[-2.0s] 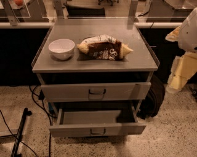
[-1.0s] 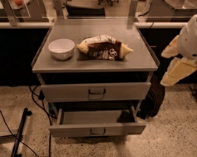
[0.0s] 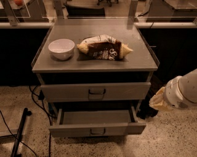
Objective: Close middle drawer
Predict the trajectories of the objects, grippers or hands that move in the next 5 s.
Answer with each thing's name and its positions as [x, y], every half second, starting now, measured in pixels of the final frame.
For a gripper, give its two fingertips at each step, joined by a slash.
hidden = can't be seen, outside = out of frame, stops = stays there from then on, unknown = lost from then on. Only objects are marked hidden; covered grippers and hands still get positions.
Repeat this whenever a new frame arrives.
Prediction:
gripper: [150, 103]/[151, 105] [149, 114]/[150, 117] [149, 125]/[149, 128] [143, 139]/[143, 142] [139, 145]/[139, 148] [135, 149]/[136, 152] [131, 146]/[131, 149] [129, 143]/[129, 146] [127, 141]/[127, 144] [125, 140]/[126, 143] [124, 139]/[124, 141]

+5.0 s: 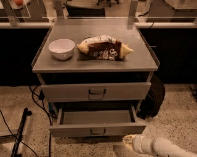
gray drawer with black handle: [97, 120] [97, 119] [97, 118] [97, 113] [97, 109] [97, 107] stops
gripper: [124, 139]/[124, 141] [123, 135]/[123, 137] [122, 130]/[123, 132] [121, 125]/[121, 128] [121, 121]/[121, 124] [120, 119]/[120, 121] [119, 118]/[119, 121] [120, 118]/[120, 120] [120, 117]/[120, 119] [121, 115]/[121, 118] [121, 115]/[121, 117]

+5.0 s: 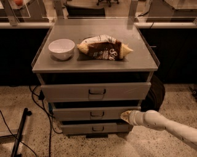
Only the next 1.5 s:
gripper: [121, 115]/[121, 117] [121, 118]/[122, 120] [123, 122]/[123, 124] [124, 125]/[124, 127]

